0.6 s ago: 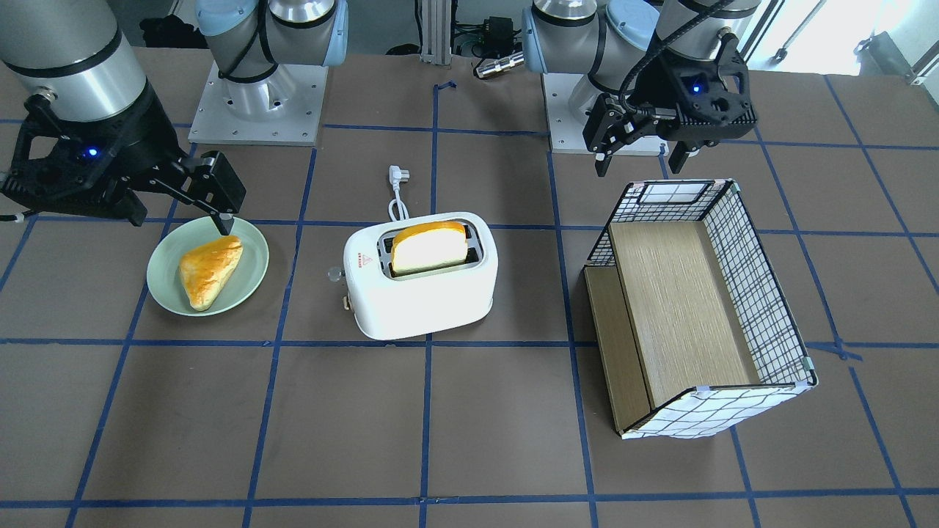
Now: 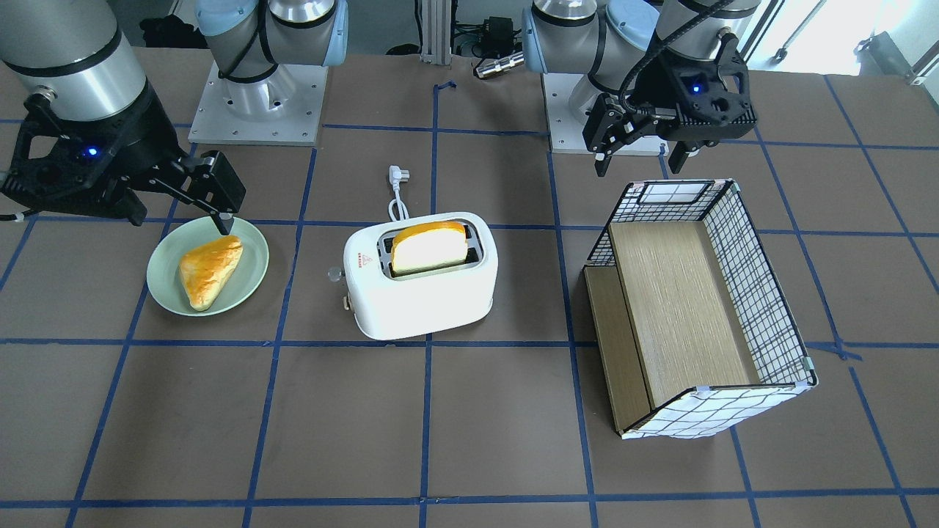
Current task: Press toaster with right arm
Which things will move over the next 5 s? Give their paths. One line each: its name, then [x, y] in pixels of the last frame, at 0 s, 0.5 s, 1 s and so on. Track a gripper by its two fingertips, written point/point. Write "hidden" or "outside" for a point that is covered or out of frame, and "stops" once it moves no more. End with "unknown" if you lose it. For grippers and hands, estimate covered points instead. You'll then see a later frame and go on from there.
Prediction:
robot's right gripper: [227, 231]/[148, 222] [227, 231]/[147, 222] [224, 232]/[151, 224] [217, 233]/[164, 227] [206, 232]/[206, 232] [263, 242]/[263, 242] [307, 253]/[306, 253] [328, 264]/[328, 265] [334, 275]/[333, 275] [336, 286]/[335, 286] [336, 292]/[336, 293]

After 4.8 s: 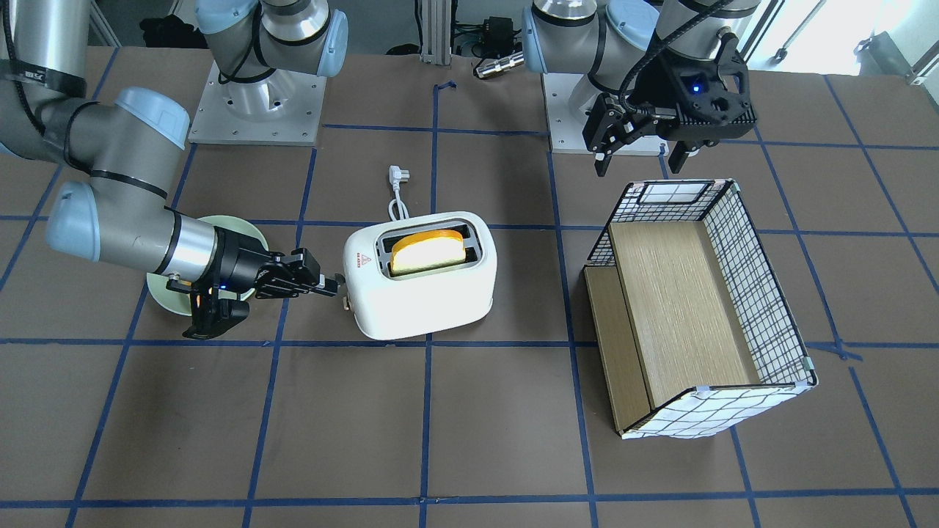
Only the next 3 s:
toaster lever: [337, 290] [337, 284] [336, 278] stops
robot's right gripper: [336, 290]/[336, 290] [337, 295]/[337, 295] [337, 298]/[337, 298] [323, 290]/[323, 290] [275, 267]/[274, 267] [224, 224]/[217, 223] [234, 221]/[159, 209]

